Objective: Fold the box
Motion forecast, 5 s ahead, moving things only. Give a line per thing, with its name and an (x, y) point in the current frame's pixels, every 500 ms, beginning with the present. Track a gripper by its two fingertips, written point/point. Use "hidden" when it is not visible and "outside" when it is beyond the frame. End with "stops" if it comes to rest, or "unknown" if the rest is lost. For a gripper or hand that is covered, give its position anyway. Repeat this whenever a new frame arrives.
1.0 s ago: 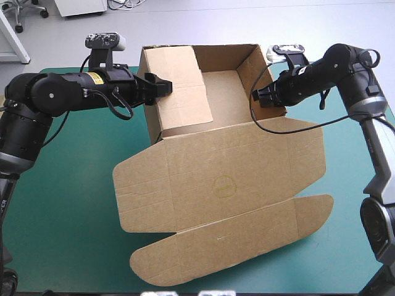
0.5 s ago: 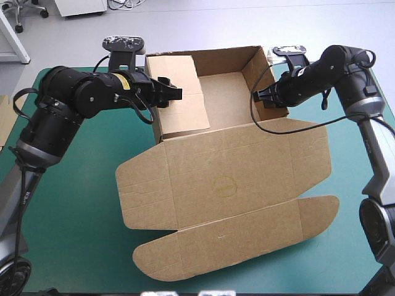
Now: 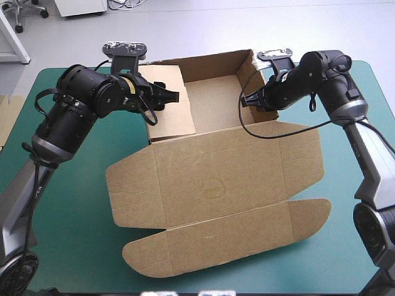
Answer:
brown cardboard box: (213, 165) (217, 164) (220, 165) (229, 166) (231, 165) (212, 166) (198, 170) (197, 175) (200, 183) (205, 189) (204, 190)
left gripper: (160, 107)/(162, 102) (159, 110)/(160, 106) (157, 114)/(159, 110) (157, 117)/(161, 114) (157, 121)/(162, 118) (147, 117)/(152, 116) (138, 118)/(143, 117) (139, 122)/(144, 122) (143, 128)/(148, 128) (150, 134)/(154, 134) (150, 134)/(154, 134)
right gripper: (257, 104)/(261, 105) (258, 103)/(263, 105) (260, 102)/(264, 104) (263, 103)/(267, 105) (265, 105)/(269, 106) (255, 112)/(260, 114) (245, 120)/(250, 121) (244, 125)/(248, 126) (245, 131)/(249, 131) (247, 135)/(251, 135) (246, 137)/(251, 137)

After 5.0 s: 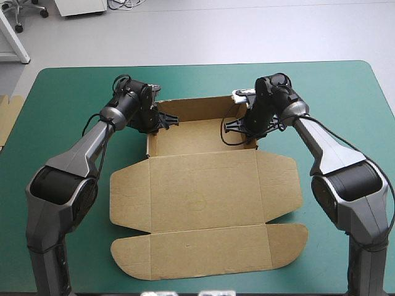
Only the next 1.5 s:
left gripper: (150, 134)/(154, 134) (148, 135)/(157, 135) (148, 130)/(162, 130) (146, 116)/(162, 118)
right gripper: (246, 137)/(251, 137) (243, 137)/(250, 137) (234, 134)/(240, 133) (234, 121)/(240, 120)

